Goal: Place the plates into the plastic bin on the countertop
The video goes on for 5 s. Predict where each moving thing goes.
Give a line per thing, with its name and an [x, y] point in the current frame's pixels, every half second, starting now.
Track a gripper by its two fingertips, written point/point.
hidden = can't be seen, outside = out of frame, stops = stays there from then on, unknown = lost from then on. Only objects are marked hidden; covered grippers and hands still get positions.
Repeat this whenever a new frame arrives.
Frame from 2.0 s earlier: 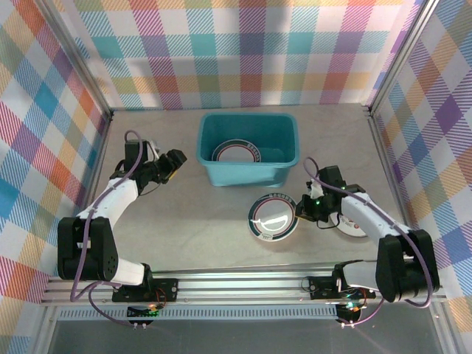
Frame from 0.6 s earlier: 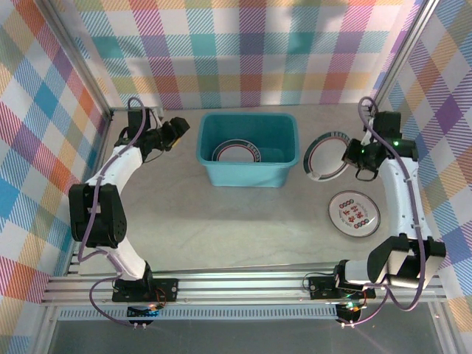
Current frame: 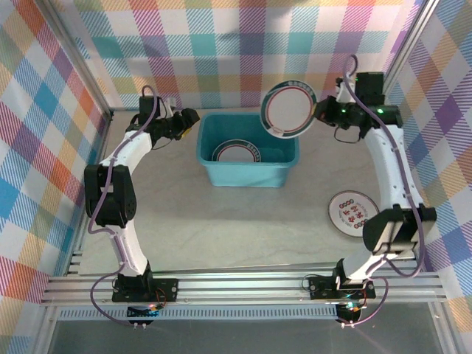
white plate with dark green rim: [288, 109] [246, 130] [239, 142] [237, 149] [237, 153] [237, 157] stops
robot's right gripper: [313, 112]/[314, 112] [266, 130]/[266, 130] [260, 140]/[260, 140] [257, 150]/[257, 150] [257, 154]/[257, 154] [256, 153]/[261, 156] [251, 145]/[265, 150] [262, 123]/[278, 128] [339, 159]/[360, 175] [361, 193]/[376, 215] [365, 201]/[381, 223]

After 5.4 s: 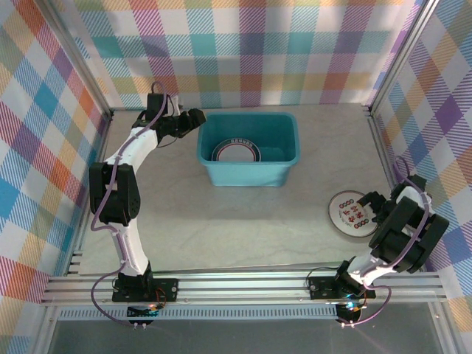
white plate with red characters: [354, 214] [353, 213] [342, 206] [340, 201] [339, 196] [339, 191] [336, 161] [325, 121] [267, 108] [237, 131] [229, 135]
robot's right gripper: [362, 207]/[378, 229] [361, 209]/[376, 228] [356, 209]/[366, 220] [353, 210]/[357, 214] [353, 209]/[355, 210] [359, 199]/[359, 200] [368, 178]/[368, 178] [350, 133]/[350, 133] [285, 112]/[286, 112] [260, 130]/[260, 131] [252, 136]/[252, 136]

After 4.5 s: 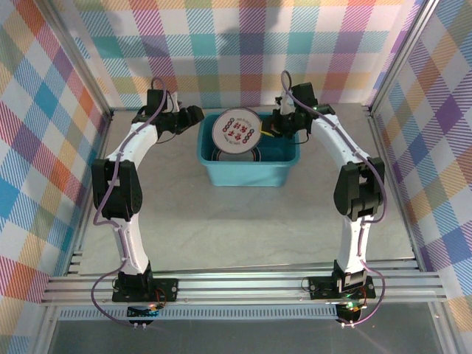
white plate with red characters: [237, 131] [229, 135] [229, 137] [230, 144] [231, 151] [231, 152] [234, 153] [246, 151] [236, 155] stops
robot's left gripper: [192, 123]/[203, 116] [193, 124]/[204, 117] [192, 124]/[203, 117] [192, 123]/[203, 117] [192, 123]/[203, 117] [193, 124]/[204, 117] [193, 124]/[204, 117] [179, 121]/[192, 114] [154, 120]/[170, 114] [147, 179]/[166, 176] [152, 176]/[172, 174]
robot's right gripper: [260, 130]/[260, 130] [252, 136]/[252, 136] [252, 137]/[252, 137] [252, 144]/[252, 144] [252, 150]/[252, 150] [248, 151]/[253, 154] [244, 146]/[257, 153] [249, 126]/[268, 130] [301, 130]/[328, 131] [323, 185]/[348, 189] [311, 173]/[335, 174]

